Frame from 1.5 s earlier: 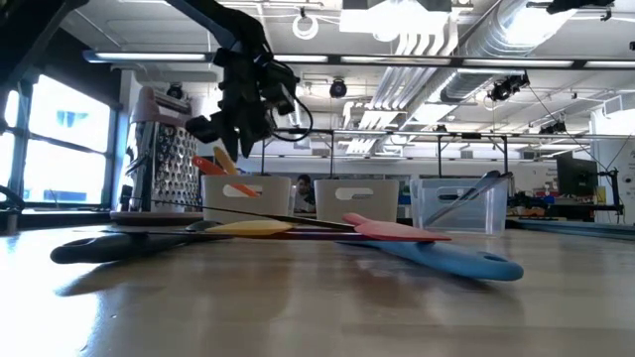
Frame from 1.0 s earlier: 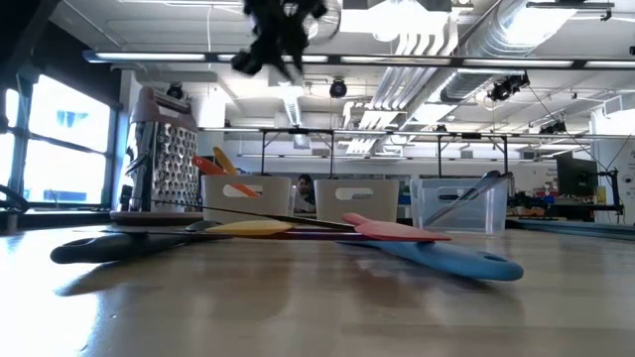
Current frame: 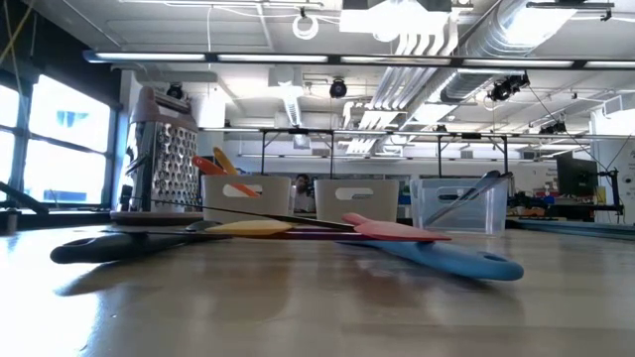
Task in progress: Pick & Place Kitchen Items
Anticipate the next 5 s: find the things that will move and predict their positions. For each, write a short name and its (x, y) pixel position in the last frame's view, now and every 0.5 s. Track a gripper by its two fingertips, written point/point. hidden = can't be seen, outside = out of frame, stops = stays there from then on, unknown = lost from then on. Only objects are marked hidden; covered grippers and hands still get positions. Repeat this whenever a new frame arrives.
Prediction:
robot's right gripper: outside outside outside (413, 84)/(390, 89) (358, 134)/(343, 135) (387, 149)/(366, 153) (416, 149)/(361, 142) (410, 182)/(348, 169) (425, 187)/(356, 173) (424, 199)/(352, 185) (410, 215)/(344, 201)

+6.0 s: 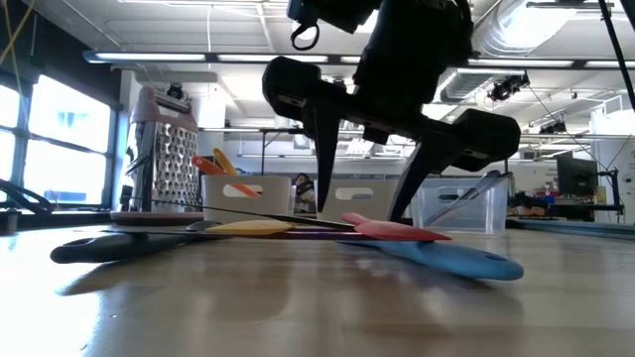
red silicone spatula: (390, 229) (390, 229) (390, 229) (391, 229) (390, 229) (376, 228) (373, 219) (380, 163) (389, 97) (398, 30) hidden
robot's right gripper: (385, 232)/(322, 213) (387, 232)/(324, 213) (381, 229)/(334, 215) (382, 253)/(342, 243) (379, 259)/(343, 250) (363, 258)/(356, 256) (360, 239)/(356, 237) (360, 220)/(356, 218) (337, 109)/(337, 109) (364, 23)/(364, 23) outside

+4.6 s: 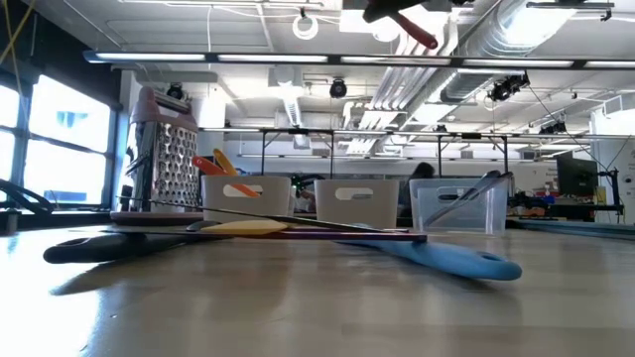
robot's right gripper: (365, 23)/(365, 23) outside outside outside outside outside outside outside outside outside outside

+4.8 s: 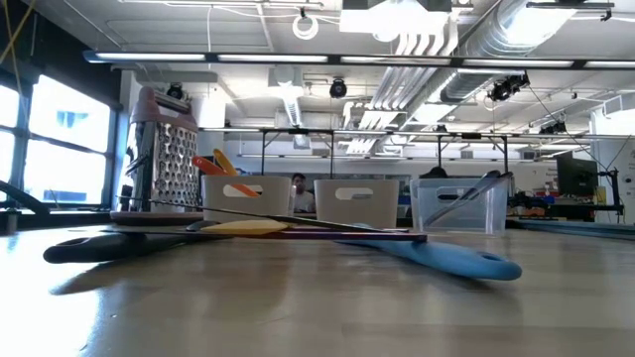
red silicone spatula: hidden hidden hidden hidden hidden (262, 59) (244, 97) (226, 122) (229, 137) (232, 152) (238, 158)
yellow-handled utensil: (236, 179) (236, 179) (236, 179) (236, 179) (236, 179) (236, 179) (236, 179) (237, 181) (239, 184) (242, 187) (246, 190)
robot's left gripper: outside outside outside outside outside (292, 27)/(293, 26) (266, 87)/(268, 86) (252, 108)/(253, 107) (257, 127)/(258, 126) (266, 150)/(267, 150) (262, 158)/(263, 157)
robot's right gripper: outside outside outside outside outside outside outside outside/(499, 9) (496, 22)/(479, 36) (495, 38)/(478, 56) (496, 44)/(480, 62)

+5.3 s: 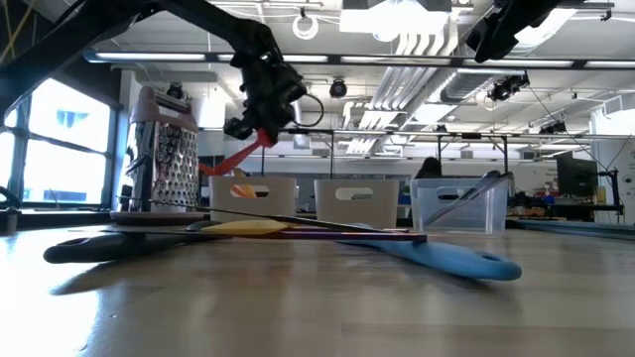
red silicone spatula: (244, 154) hidden hidden hidden hidden hidden hidden hidden (436, 4) (436, 13) (436, 22)
robot's left gripper: (273, 144)/(274, 144) (350, 46)/(350, 44) outside outside outside outside outside outside outside outside outside
robot's right gripper: (492, 42)/(476, 60) (443, 28)/(431, 34) outside outside outside outside outside outside outside (423, 3)/(423, 3) outside

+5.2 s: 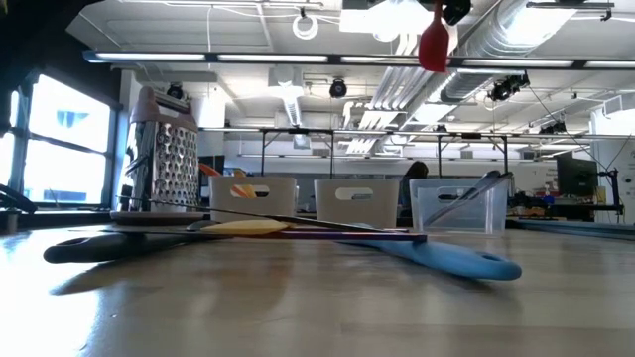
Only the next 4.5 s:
red silicone spatula: (436, 26) (435, 25) (434, 24) (434, 25) (434, 25) (433, 26) (430, 29) (427, 33) (409, 39) (385, 46)
robot's right gripper: outside outside outside outside outside outside outside (416, 5)/(411, 13) outside/(430, 1) outside/(465, 11)

